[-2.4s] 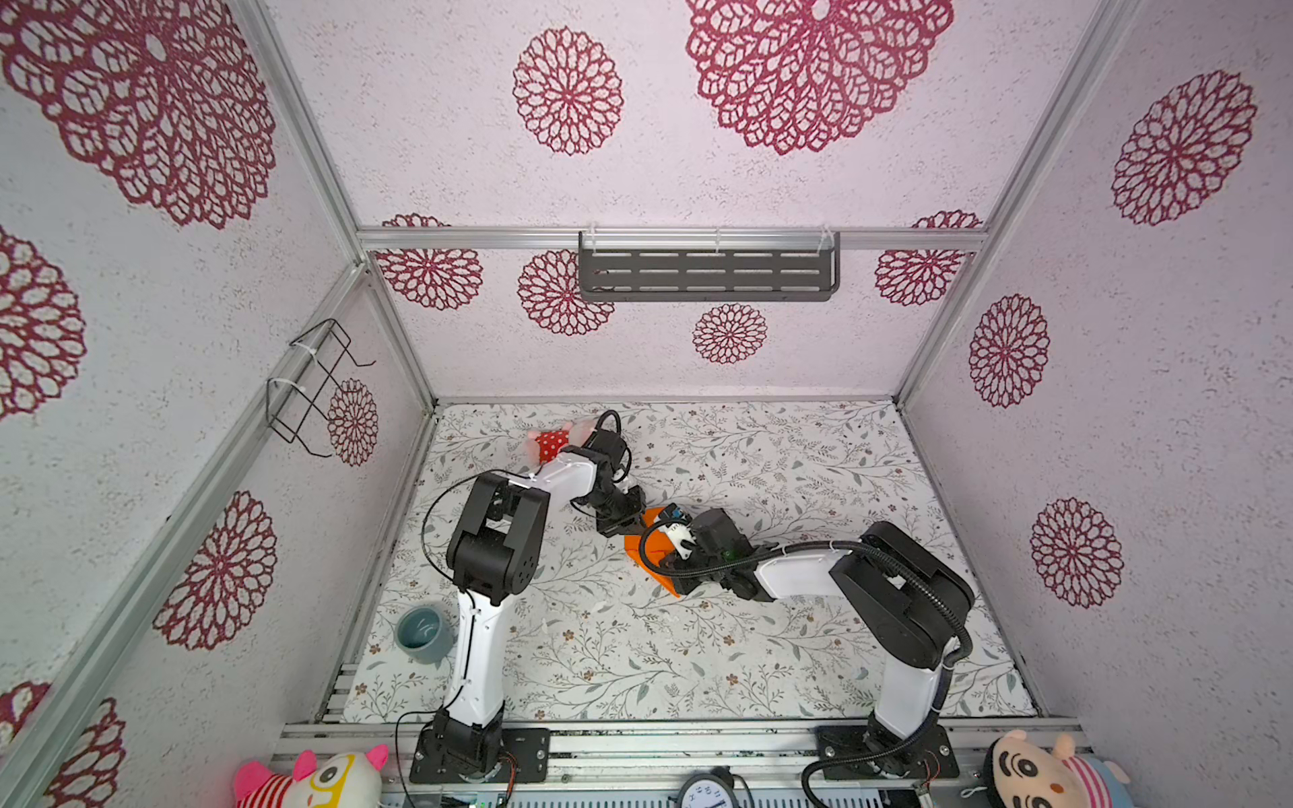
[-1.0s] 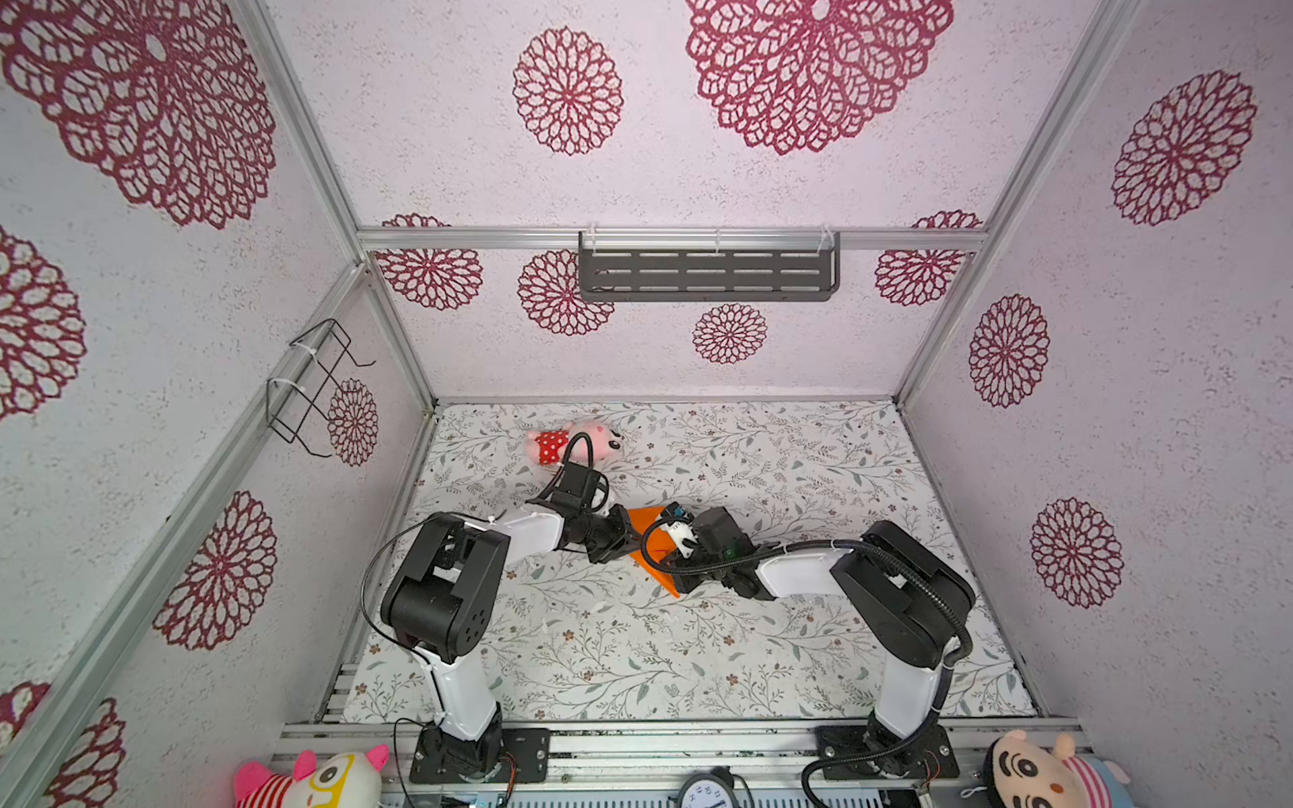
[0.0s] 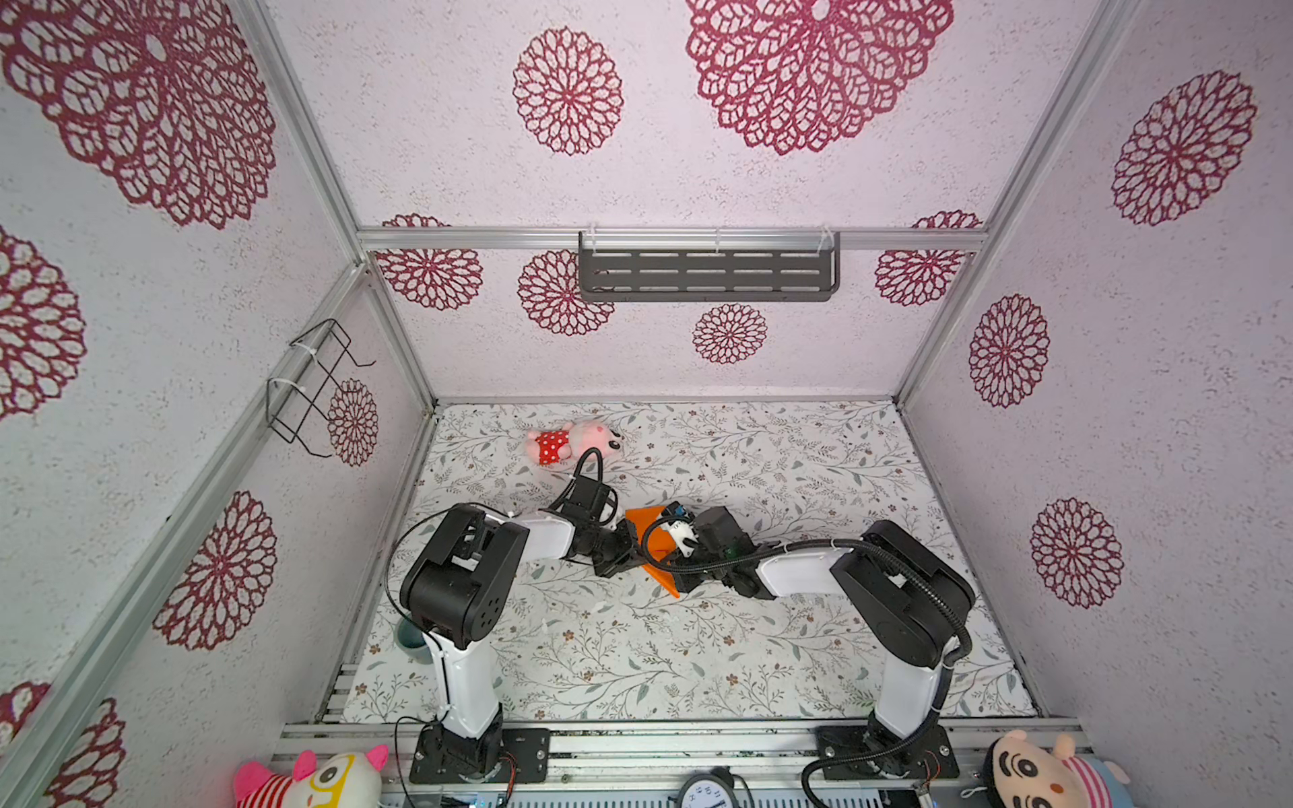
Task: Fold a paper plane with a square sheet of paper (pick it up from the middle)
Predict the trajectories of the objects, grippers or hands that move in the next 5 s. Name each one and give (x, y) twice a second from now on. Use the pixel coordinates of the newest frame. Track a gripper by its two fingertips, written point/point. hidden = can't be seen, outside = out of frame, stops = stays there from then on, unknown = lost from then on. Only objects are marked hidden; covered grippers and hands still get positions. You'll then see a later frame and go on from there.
robot's left gripper: (649, 560)/(650, 559) (648, 560)/(649, 560) (648, 560)/(648, 560) (648, 561)/(648, 561) (648, 561)/(648, 561) (648, 561)/(648, 561) (648, 550)/(651, 548) (645, 565)/(646, 564) (636, 562)/(637, 562) (623, 558)/(624, 558) (614, 546)/(615, 546)

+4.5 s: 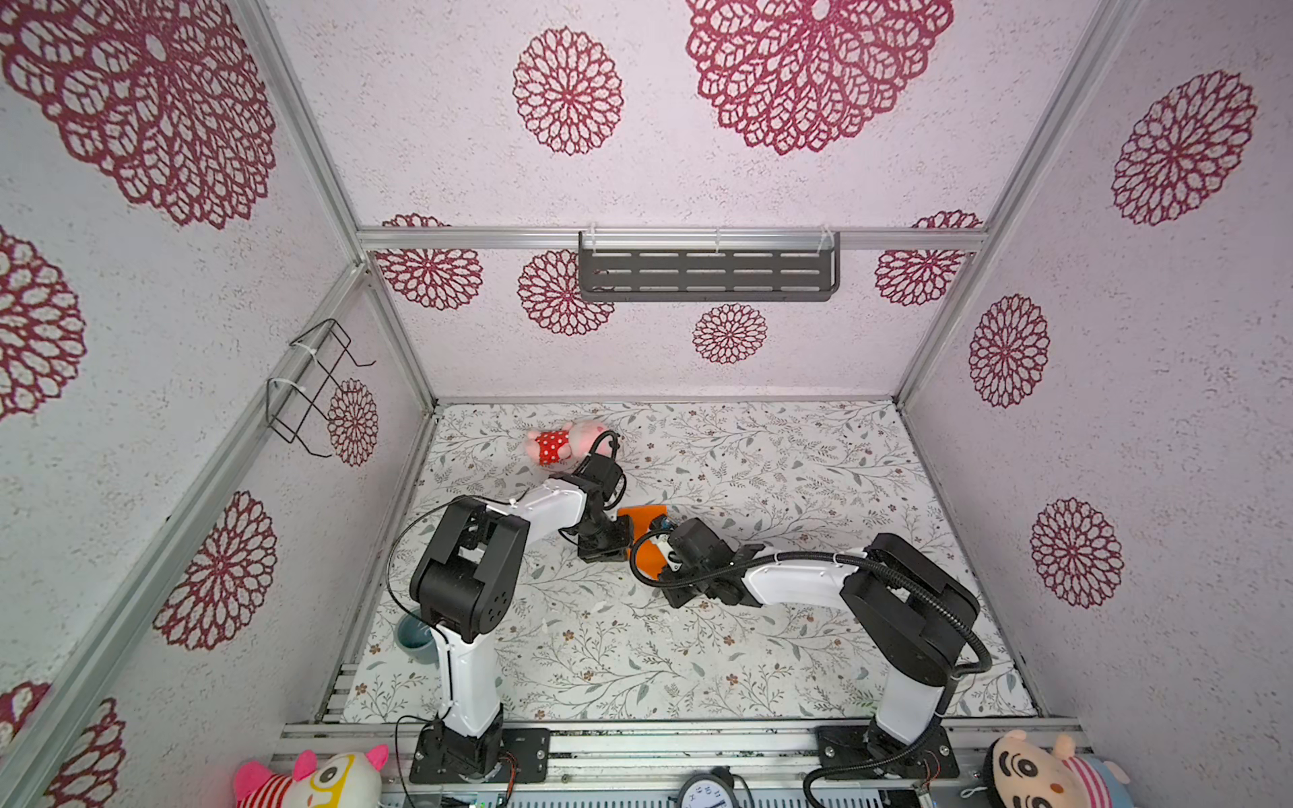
robot's left gripper: (623, 558)/(624, 558) (614, 546)/(615, 546) (642, 550)/(642, 550) (643, 554)/(643, 553) (641, 553)/(642, 553) (641, 553)/(641, 553) (641, 553)/(642, 553) (644, 552)/(645, 552) (658, 558)/(659, 558) (653, 570)/(653, 569) (633, 565)/(633, 565)
robot's right gripper: (662, 581)/(665, 579) (662, 580)/(665, 578) (662, 578)/(665, 576) (662, 578)/(665, 576) (660, 579)/(663, 577) (671, 589)/(673, 587) (685, 595)/(686, 594) (671, 579)/(672, 579) stops

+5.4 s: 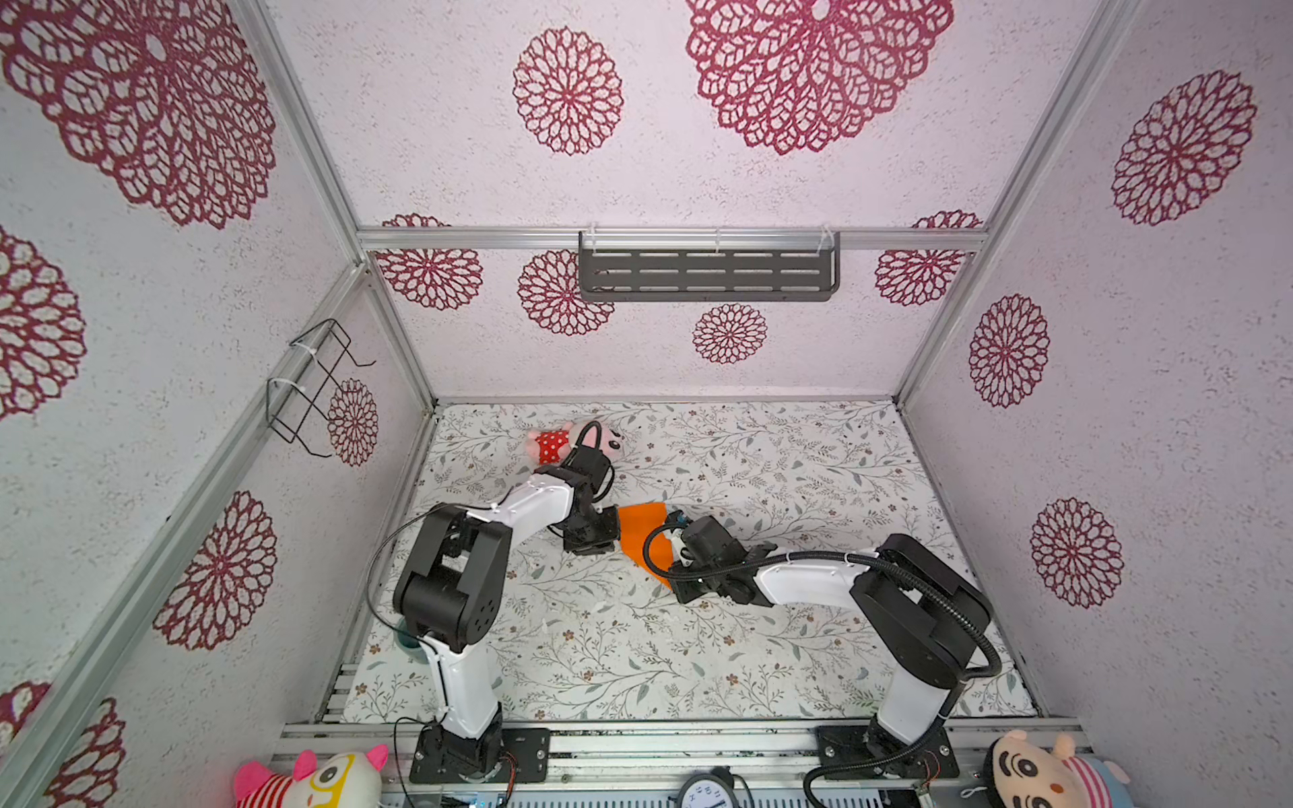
orange paper sheet: (649, 537) (647, 537) (646, 537) (646, 537) (646, 537) (642, 532) (636, 526) (632, 524) (630, 524) stops
robot's left gripper: (607, 551)/(615, 550) (605, 558)/(642, 537) (622, 569)/(652, 546) (635, 565)/(654, 549) (639, 562)/(651, 550) (645, 549)/(648, 547) (640, 541)/(641, 540) (644, 536)/(645, 536) (644, 539)/(646, 536) (643, 541)/(646, 538) (600, 515)/(610, 496)
robot's right gripper: (668, 578)/(673, 576) (662, 553)/(680, 549) (665, 552)/(675, 551) (668, 553)/(674, 553) (669, 554)/(675, 554) (668, 550)/(678, 549) (668, 541)/(689, 530) (654, 561)/(667, 545) (651, 558)/(662, 544) (653, 552)/(659, 544) (656, 559)/(657, 557)

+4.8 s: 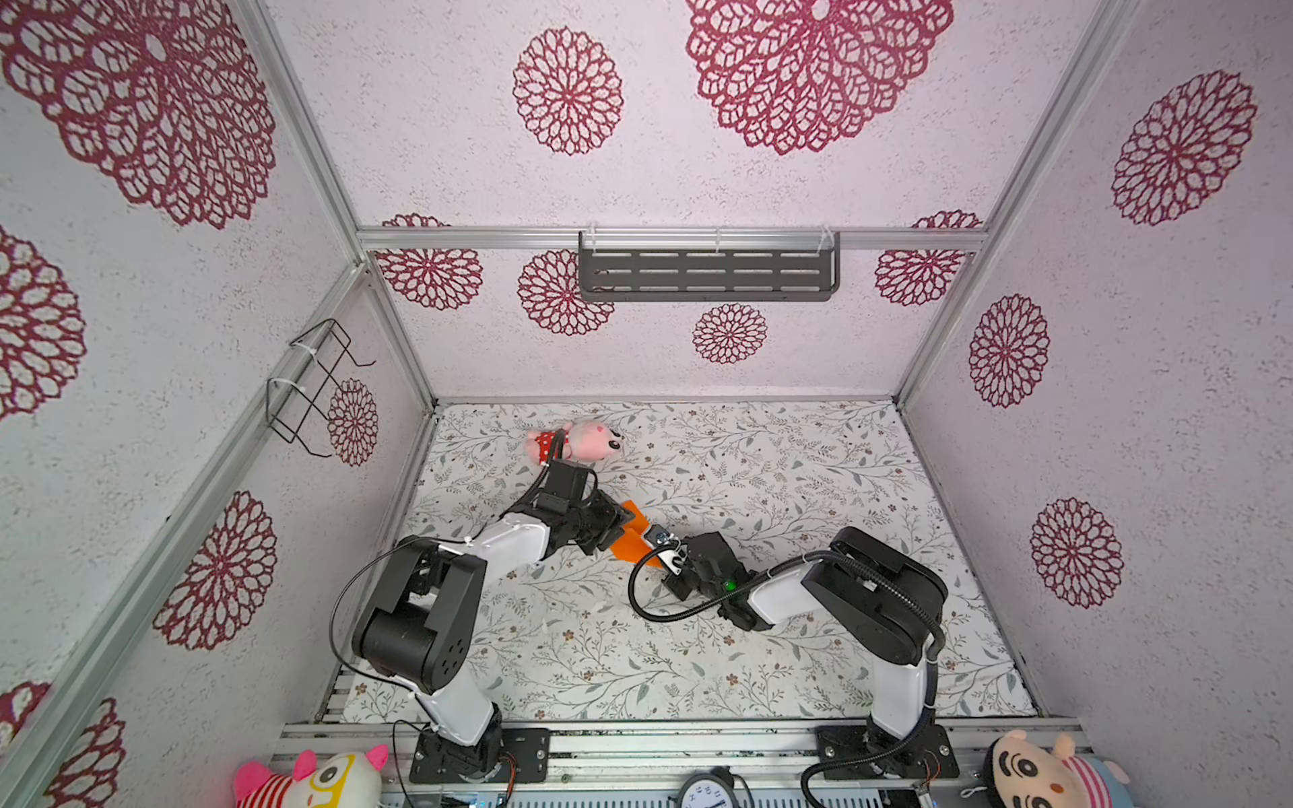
robot's left gripper: (623, 530)/(633, 515) (587, 541)/(599, 524) (603, 544)/(610, 535) (611, 547)/(617, 540) (616, 545)/(627, 535) stops

